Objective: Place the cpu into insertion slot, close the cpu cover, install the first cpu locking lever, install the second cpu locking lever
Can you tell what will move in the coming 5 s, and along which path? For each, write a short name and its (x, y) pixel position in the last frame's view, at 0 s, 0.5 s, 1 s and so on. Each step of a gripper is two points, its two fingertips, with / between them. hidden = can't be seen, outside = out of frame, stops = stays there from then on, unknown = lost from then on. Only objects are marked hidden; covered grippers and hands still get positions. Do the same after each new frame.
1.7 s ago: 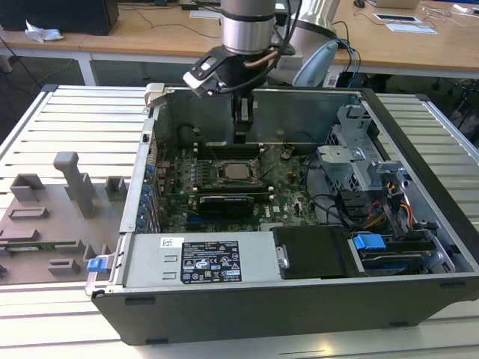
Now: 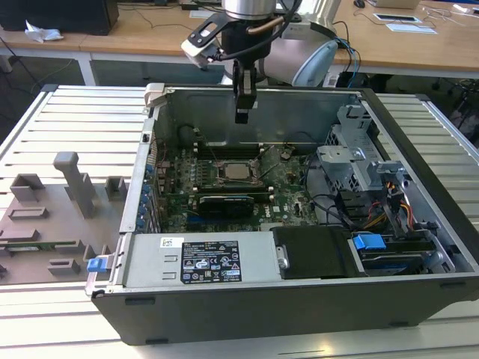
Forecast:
gripper: (241, 123)/(241, 123) (241, 123)/(241, 122) (246, 123)/(246, 122) (255, 123)/(255, 122) (264, 123)/(264, 123) (278, 123)/(278, 123) (282, 123)/(281, 123) (286, 123)/(286, 123) (291, 123)/(291, 123) (296, 123)/(296, 123) (299, 123)/(299, 123)

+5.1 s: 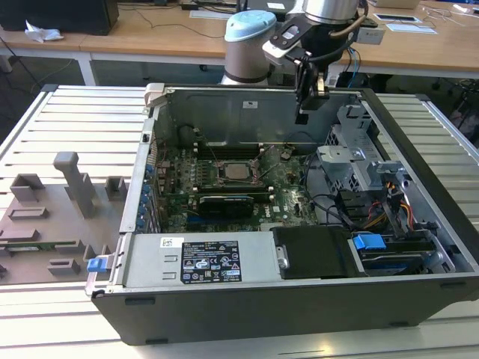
gripper: (300, 123)/(300, 123) (303, 123)/(303, 123) (306, 123)/(306, 123) (309, 123)/(309, 123) (312, 123)/(312, 123) (312, 124)/(312, 124) (311, 128)/(311, 128) (311, 130)/(310, 130) stops

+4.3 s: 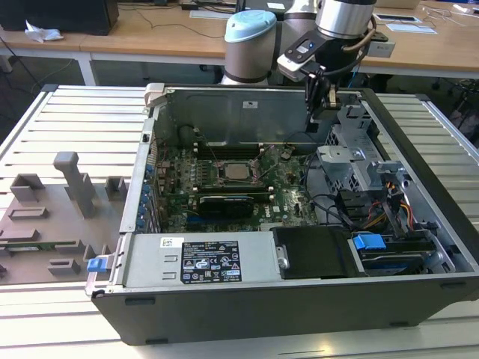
gripper: (310, 131)/(310, 131) (310, 132)/(310, 132) (309, 134)/(309, 134) (309, 135)/(309, 135) (309, 136)/(309, 136) (308, 138)/(308, 138) (308, 139)/(308, 139) (307, 141)/(307, 140) (307, 142)/(307, 142) stops

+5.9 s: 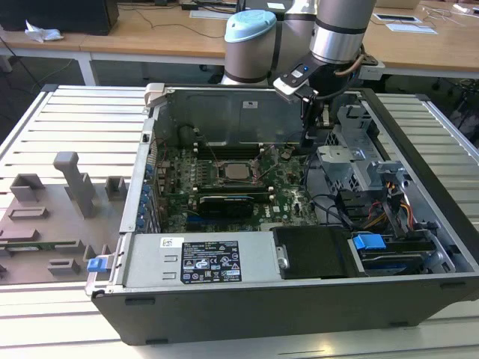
gripper: (306, 146)/(306, 146) (305, 147)/(305, 147) (305, 149)/(305, 148) (301, 150)/(301, 150) (296, 152)/(296, 152) (292, 155)/(292, 155) (289, 155)/(289, 155) (285, 156)/(285, 155) (282, 156)/(281, 155) (279, 156)/(279, 156) (277, 156)/(277, 156)

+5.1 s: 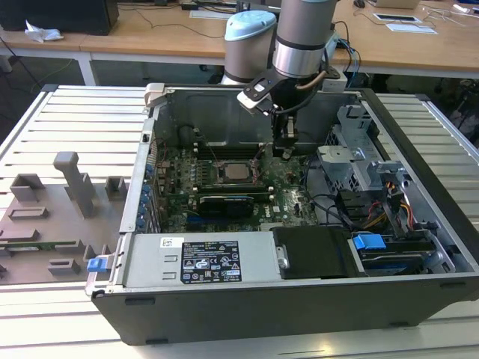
metal CPU socket cover: (261, 161) (259, 161) (258, 160) (254, 161) (249, 165) (244, 168) (238, 171) stops
gripper: (277, 156)/(277, 156) (275, 156)/(275, 156) (272, 156)/(272, 156) (269, 156)/(269, 156) (266, 156)/(266, 156) (263, 156)/(263, 156) (260, 156)/(260, 156) (258, 156)/(258, 156) (255, 156)/(255, 156) (253, 156)/(253, 156) (251, 156)/(251, 156)

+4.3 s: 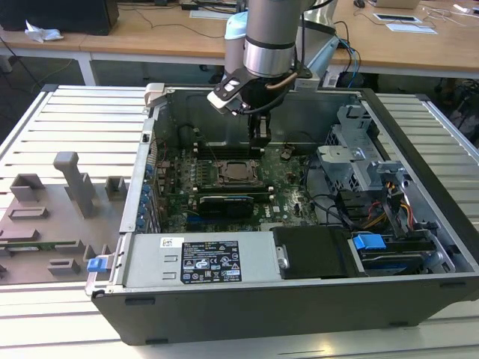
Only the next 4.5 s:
gripper: (254, 156)/(254, 156) (252, 156)/(252, 156) (250, 156)/(250, 156) (248, 156)/(247, 156) (245, 157)/(245, 157) (240, 159)/(240, 159) (237, 160)/(237, 160) (237, 158)/(237, 158) (238, 149)/(238, 149) (238, 149)/(238, 148)

